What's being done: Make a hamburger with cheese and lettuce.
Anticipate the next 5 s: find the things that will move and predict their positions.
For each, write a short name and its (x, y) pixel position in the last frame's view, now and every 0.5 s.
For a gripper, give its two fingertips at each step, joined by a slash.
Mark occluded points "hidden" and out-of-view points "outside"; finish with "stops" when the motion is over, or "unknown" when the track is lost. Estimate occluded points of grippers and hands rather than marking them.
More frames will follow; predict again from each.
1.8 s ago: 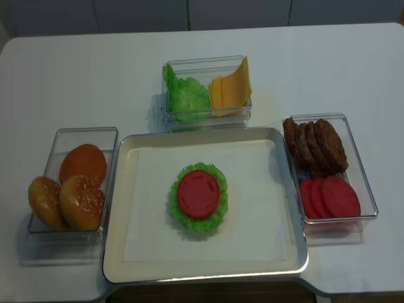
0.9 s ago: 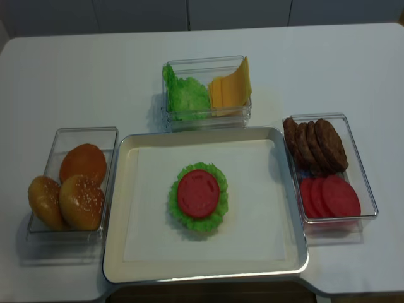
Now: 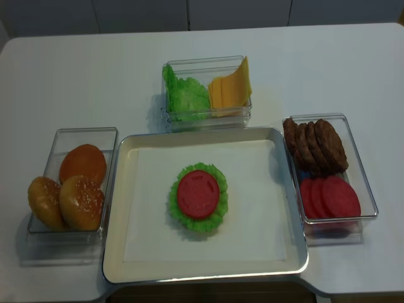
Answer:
black robot gripper: outside outside (323, 131)/(349, 132) (307, 134)/(332, 135) (292, 137)/(315, 137) (279, 140)/(301, 140) (277, 142)/(299, 141) stops

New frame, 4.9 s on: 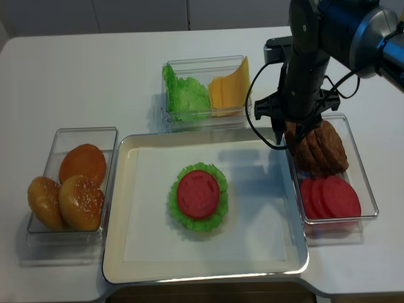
brown meat patty: (295, 145) (295, 145) (295, 145) (295, 144) (294, 141) (292, 134) (291, 126) (290, 118) (288, 108) (266, 117) (241, 138)
black robot gripper: (278, 145)/(299, 144) (278, 146)/(299, 145) (278, 146)/(298, 145) (287, 146)/(294, 146) (287, 142)/(293, 141) (285, 132)/(291, 132) (285, 122)/(292, 122) (285, 112)/(293, 112) (285, 102)/(292, 101) (262, 112)/(270, 110) (236, 131)/(244, 130)

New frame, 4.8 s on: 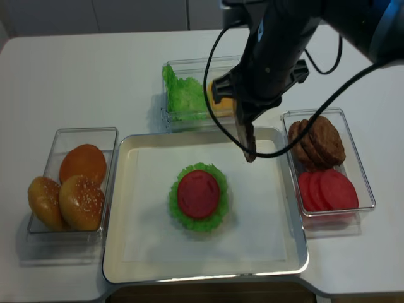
brown meat patty: (246, 131) (234, 147) (222, 163) (220, 166) (219, 170) (219, 172) (218, 172) (217, 172) (218, 172) (220, 166) (222, 160)
black robot gripper: (241, 125)/(249, 124) (229, 140)/(236, 138) (216, 155)/(224, 153) (215, 157)/(223, 155) (213, 161)/(221, 159) (212, 162)/(221, 160) (212, 163)/(220, 161) (211, 163)/(219, 161) (212, 162)/(220, 160) (214, 157)/(222, 155) (215, 152)/(223, 150)

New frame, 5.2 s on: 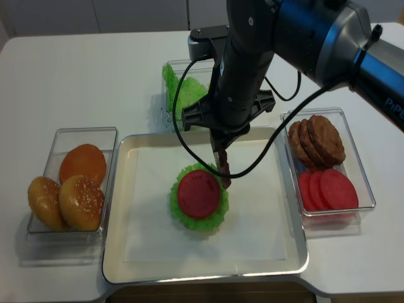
brown meat patty: (222, 160) (221, 161) (220, 165) (220, 166) (220, 166) (216, 171) (212, 178) (207, 184) (202, 190) (197, 196) (195, 198)
black robot gripper: (215, 152)/(223, 150) (215, 154)/(223, 152) (214, 157)/(222, 155) (213, 158)/(222, 156) (213, 158)/(222, 156) (208, 165)/(217, 162) (202, 174)/(210, 171) (195, 183)/(204, 180) (189, 189)/(203, 183) (183, 195)/(203, 186) (176, 191)/(202, 179)

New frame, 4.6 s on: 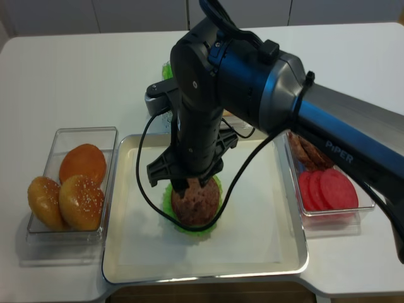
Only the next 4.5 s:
black robot gripper: (181, 197)/(203, 187) (175, 189)/(201, 176) (187, 161)/(216, 148) (253, 100)/(285, 92) (310, 61)/(345, 57) outside outside outside outside outside

